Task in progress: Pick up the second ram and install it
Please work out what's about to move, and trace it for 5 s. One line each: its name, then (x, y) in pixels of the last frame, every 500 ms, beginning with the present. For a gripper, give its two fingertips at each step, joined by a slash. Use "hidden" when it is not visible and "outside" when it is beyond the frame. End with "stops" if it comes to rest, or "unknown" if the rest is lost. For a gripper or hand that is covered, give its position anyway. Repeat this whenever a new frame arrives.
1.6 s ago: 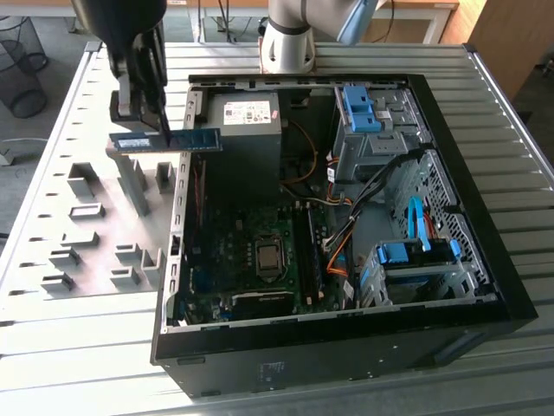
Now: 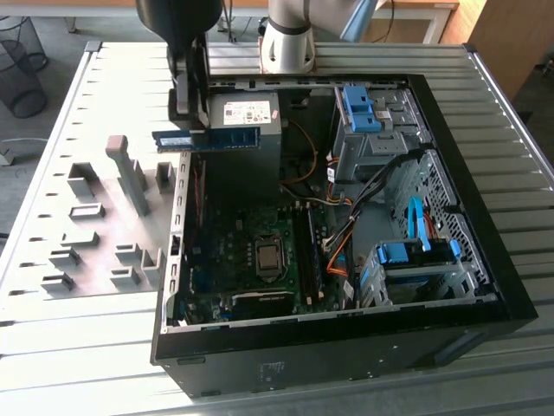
blue RAM stick: (206, 140) (216, 139) (227, 139) (234, 139) (243, 139) (253, 138) (262, 138) (272, 138) (283, 138) (295, 137) (307, 137)
robot gripper: (200, 143)/(202, 138) (210, 142)/(212, 137) (221, 142)/(222, 137) (229, 142)/(231, 137) (239, 142)/(240, 137) (249, 142)/(250, 137) (259, 142)/(260, 136) (270, 141)/(271, 136) (281, 141)/(282, 136) (293, 141)/(293, 135) (304, 140)/(304, 135)

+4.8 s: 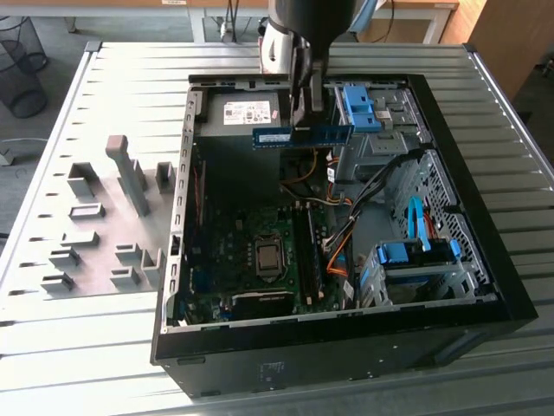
blue RAM stick: (302, 137) (310, 137) (311, 137) (311, 137) (312, 137) (312, 138) stops

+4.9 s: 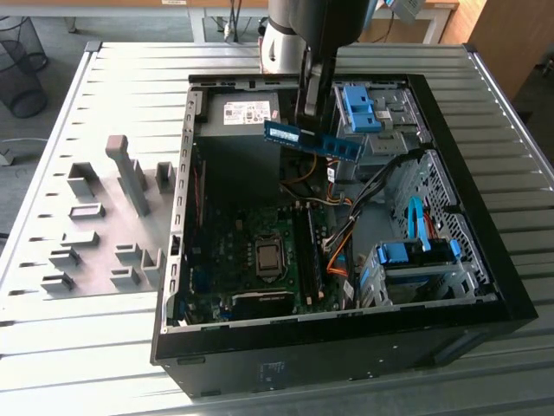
blue RAM stick: (313, 142) (313, 143) (313, 144) (313, 145) (313, 146) (313, 147) (313, 149) (313, 150) stops

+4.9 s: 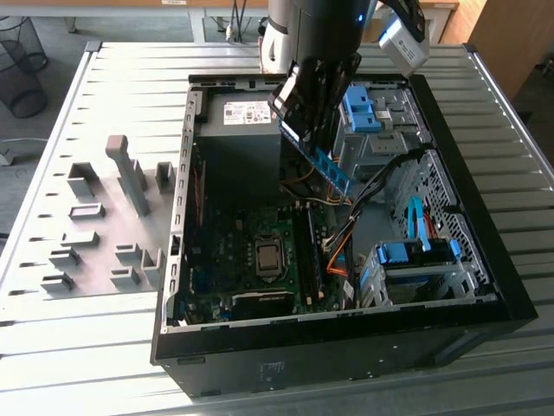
blue RAM stick: (313, 153) (313, 154) (313, 155) (313, 157) (314, 160) (314, 164) (314, 168) (313, 171) (313, 174) stops
robot gripper: (306, 151)/(313, 147) (306, 151)/(313, 147) (306, 151)/(313, 148) (306, 153)/(313, 150) (307, 155)/(314, 152) (307, 157)/(314, 154) (307, 159)/(314, 157) (307, 161)/(315, 159) stops

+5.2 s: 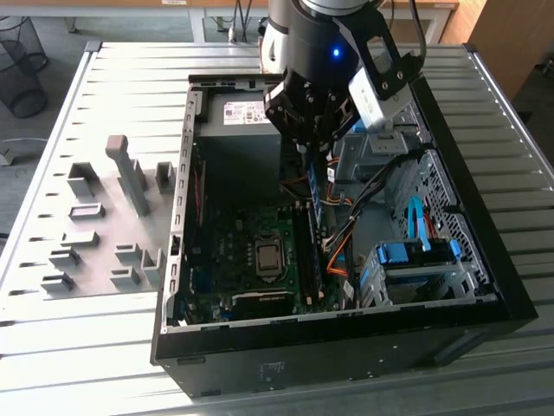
blue RAM stick: (313, 177) (313, 181) (313, 185) (313, 188) (313, 192) (313, 195) (312, 198) (311, 203) (311, 206) (311, 209) (311, 212)
robot gripper: (307, 165)/(315, 164) (308, 170)/(316, 169) (309, 174)/(316, 173) (309, 177)/(317, 176) (308, 182)/(315, 181) (307, 184)/(315, 183) (307, 187)/(315, 187) (306, 192)/(314, 191) (306, 196)/(314, 195) (306, 198)/(314, 198) (306, 201)/(314, 200)

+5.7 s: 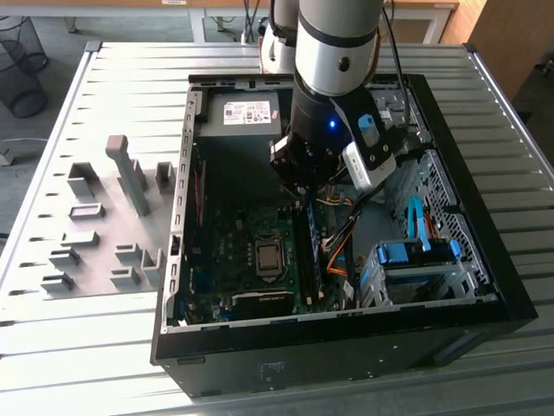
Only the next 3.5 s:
blue RAM stick: (312, 216) (311, 220) (311, 224) (310, 228) (310, 232) (310, 235) (309, 238) (309, 241)
robot gripper: (306, 205)/(314, 205) (306, 210)/(314, 209) (306, 214)/(313, 213) (305, 218)/(312, 218) (305, 222)/(312, 222) (304, 226)/(311, 225) (304, 229)/(311, 228) (304, 232)/(311, 231)

